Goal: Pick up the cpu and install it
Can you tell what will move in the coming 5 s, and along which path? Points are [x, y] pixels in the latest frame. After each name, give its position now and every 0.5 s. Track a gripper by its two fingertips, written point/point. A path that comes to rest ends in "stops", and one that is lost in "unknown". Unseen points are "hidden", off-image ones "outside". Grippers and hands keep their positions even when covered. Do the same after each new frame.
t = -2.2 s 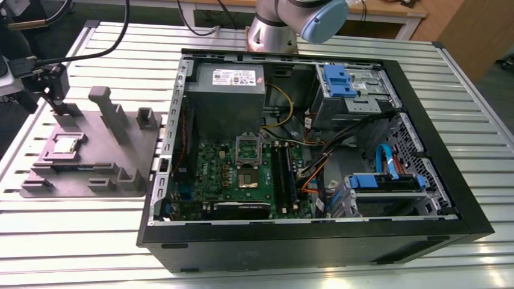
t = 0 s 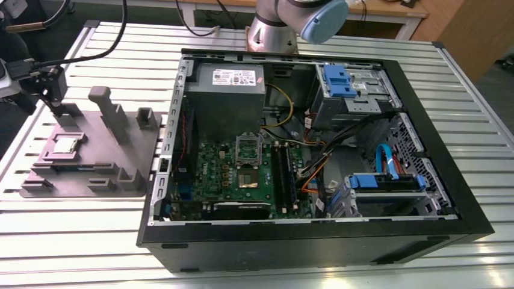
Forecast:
gripper: [63, 120]/[38, 119] [64, 124]/[39, 124] [64, 126]/[39, 126] [64, 127]/[39, 126] [64, 127]/[39, 126] [64, 127]/[39, 126] [64, 127]/[39, 128] [67, 130]/[42, 130] [69, 134]/[44, 134] [71, 137]/[46, 138] [71, 138]/[47, 139]

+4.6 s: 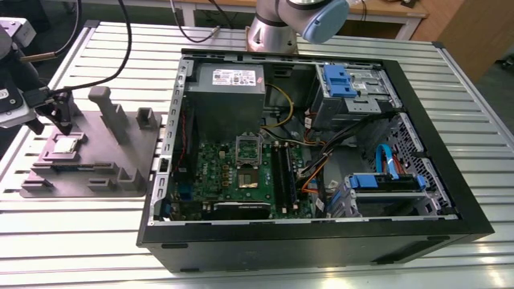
gripper: [71, 138]/[47, 138] [71, 138]/[47, 139] [74, 139]/[45, 139] [76, 142]/[48, 142] [77, 144]/[50, 145] [78, 147]/[51, 147] [78, 148]/[51, 149] [79, 150]/[53, 150] stops

